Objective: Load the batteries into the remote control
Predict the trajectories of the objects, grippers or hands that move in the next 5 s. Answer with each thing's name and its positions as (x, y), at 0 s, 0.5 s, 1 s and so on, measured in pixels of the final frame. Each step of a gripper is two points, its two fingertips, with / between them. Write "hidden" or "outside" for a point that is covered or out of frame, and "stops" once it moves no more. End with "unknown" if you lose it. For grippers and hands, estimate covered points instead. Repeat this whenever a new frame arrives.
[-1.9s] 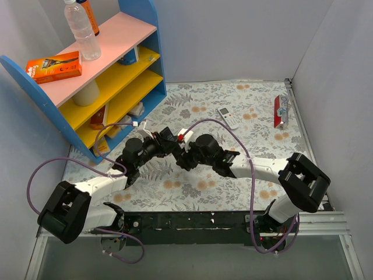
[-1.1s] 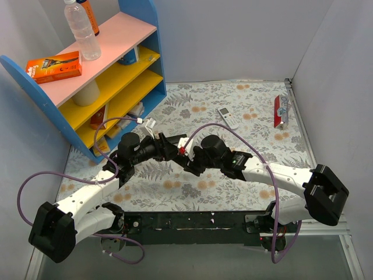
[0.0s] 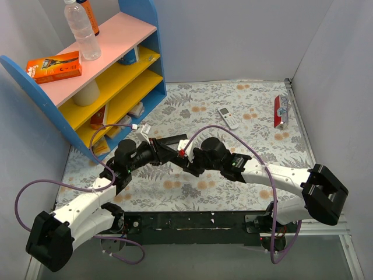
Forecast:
black remote control: (175, 159) (166, 162) (163, 160) (163, 159) (163, 159) (163, 158) (161, 156) (160, 156) (160, 156) (160, 156) (156, 155)
black battery cover: hidden (180, 167) (176, 164) (175, 162) (175, 162) (175, 161) (173, 159) (176, 167) (179, 174) (185, 195) (185, 200)
robot's left gripper: (175, 153)/(177, 153) (167, 159)/(169, 158) (163, 157)/(165, 156) (163, 156)/(165, 155) (163, 156)/(165, 155) (163, 155)/(165, 155) (159, 154)/(162, 153) (159, 154)/(161, 153) (159, 154)/(162, 153) (159, 153)/(161, 152) (157, 152)/(159, 151)
robot's right gripper: (183, 168)/(186, 158) (181, 156)/(195, 146) (176, 159)/(190, 154) (173, 160)/(186, 157) (173, 159)/(185, 156) (173, 157)/(182, 155) (171, 155)/(178, 154) (172, 156)/(178, 154) (175, 155)/(180, 153) (188, 162)/(192, 161) (182, 171)/(191, 165)

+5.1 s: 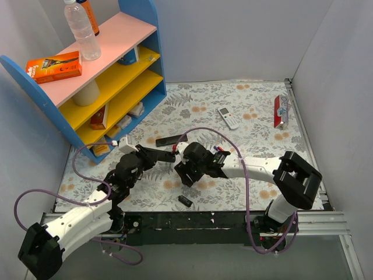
black remote control: (156, 155) (146, 148) (145, 148) (154, 151) (169, 155) (181, 158) (180, 156) (176, 155) (171, 150) (171, 150) (170, 158)
black battery cover: (185, 201) hidden hidden hidden hidden hidden hidden hidden hidden hidden (224, 167)
robot's left gripper: (155, 151)/(157, 150) (144, 144)/(146, 143) (143, 145)/(146, 144) (153, 147)/(156, 146) (166, 151)/(168, 151) (180, 153)/(182, 153) (182, 153)/(184, 153) (174, 151)/(183, 150) (174, 149)/(179, 149) (174, 150)/(176, 149) (173, 157)/(175, 157)
robot's right gripper: (182, 183)/(191, 173) (181, 204)/(187, 192) (185, 198)/(188, 193) (212, 178)/(217, 174) (203, 174)/(214, 163) (192, 172)/(198, 154) (191, 171)/(194, 161) (182, 171)/(187, 163) (175, 169)/(182, 162) (173, 169)/(181, 161) (189, 159)/(204, 150)

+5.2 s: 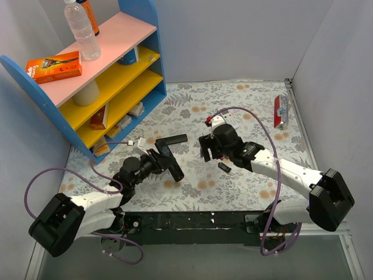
black remote control: (170, 160) (170, 161) (170, 161) (170, 161) (171, 162) (174, 164) (177, 161) (179, 149) (177, 146) stops
red and orange battery: hidden hidden (221, 150) (223, 150) (225, 149) (226, 149) (219, 149) hidden hidden (185, 152) (185, 152)
robot's left gripper: (173, 158)/(174, 158) (173, 158)/(175, 158) (173, 158)/(175, 158) (173, 158)/(175, 158) (174, 160)/(175, 160) (177, 162)/(179, 161) (181, 159)/(182, 159) (183, 147)/(184, 147) (181, 142)/(182, 141) stops
robot's right gripper: (202, 153)/(216, 146) (221, 149)/(227, 147) (220, 147)/(223, 145) (220, 148)/(222, 148) (223, 147)/(225, 146) (225, 146)/(226, 146) (217, 144)/(217, 144) (190, 145)/(190, 145) (182, 153)/(182, 153) (187, 150)/(187, 150) (185, 151)/(185, 151)

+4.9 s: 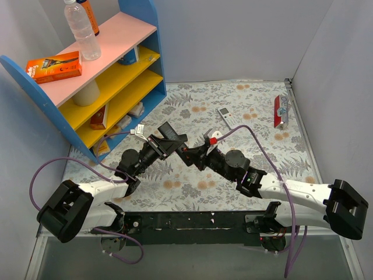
black remote control: (176, 143) (175, 143) (174, 143) (174, 143) (172, 143) (172, 142) (172, 142) (173, 143) (177, 145) (181, 147) (183, 148)
red and orange battery: (185, 152) (185, 152) (185, 152) (184, 153) (183, 153) (183, 153) (183, 153) (184, 153) (185, 157) (187, 161) (188, 162)
robot's left gripper: (181, 141)/(182, 140) (181, 141)/(181, 140) (179, 140)/(180, 139) (179, 141)/(180, 140) (177, 140)/(178, 139) (177, 140)/(178, 139) (178, 140)/(178, 139) (179, 140)/(179, 139) (182, 143)/(182, 142) (186, 145)/(187, 144) (189, 146)/(189, 145)
robot's right gripper: (185, 150)/(185, 150) (184, 151)/(184, 151) (184, 151)/(184, 151) (183, 151)/(183, 151) (183, 152)/(183, 152) (181, 152)/(182, 151) (180, 153)/(183, 150) (178, 159)/(184, 151) (180, 155)/(189, 140) (189, 159)/(191, 142) (186, 158)/(185, 151)

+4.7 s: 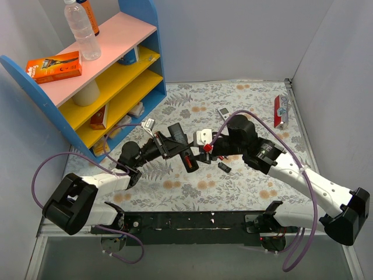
black remote control: (183, 148) (183, 148) (184, 148) (181, 146) (178, 144) (175, 143) (173, 144) (172, 147) (171, 149) stops
red and orange battery: (188, 162) (189, 163) (189, 163) (187, 162) (185, 159) (183, 157) (182, 158) (180, 160) (179, 163) stops
robot's left gripper: (188, 146)/(188, 145) (189, 146)/(189, 146) (189, 147)/(189, 146) (187, 144)/(187, 144) (185, 142)/(186, 141) (182, 141)/(182, 140) (174, 148)/(176, 147) stops
robot's right gripper: (187, 158)/(186, 147) (186, 159)/(185, 153) (185, 159)/(185, 156) (184, 159)/(184, 157) (182, 159)/(182, 158) (183, 165)/(182, 156) (204, 151)/(209, 146) (219, 163)/(222, 161) (220, 159)/(222, 158) stops

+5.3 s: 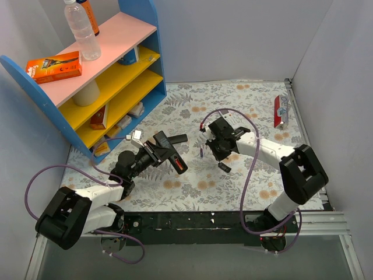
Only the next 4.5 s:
robot's right gripper: (217, 158)/(217, 158) (188, 155)/(188, 155) (184, 161)/(184, 161) (184, 161)/(185, 160) (183, 162)/(185, 159) (181, 156)/(186, 149) (194, 173)/(194, 167) (189, 170)/(188, 164) stops

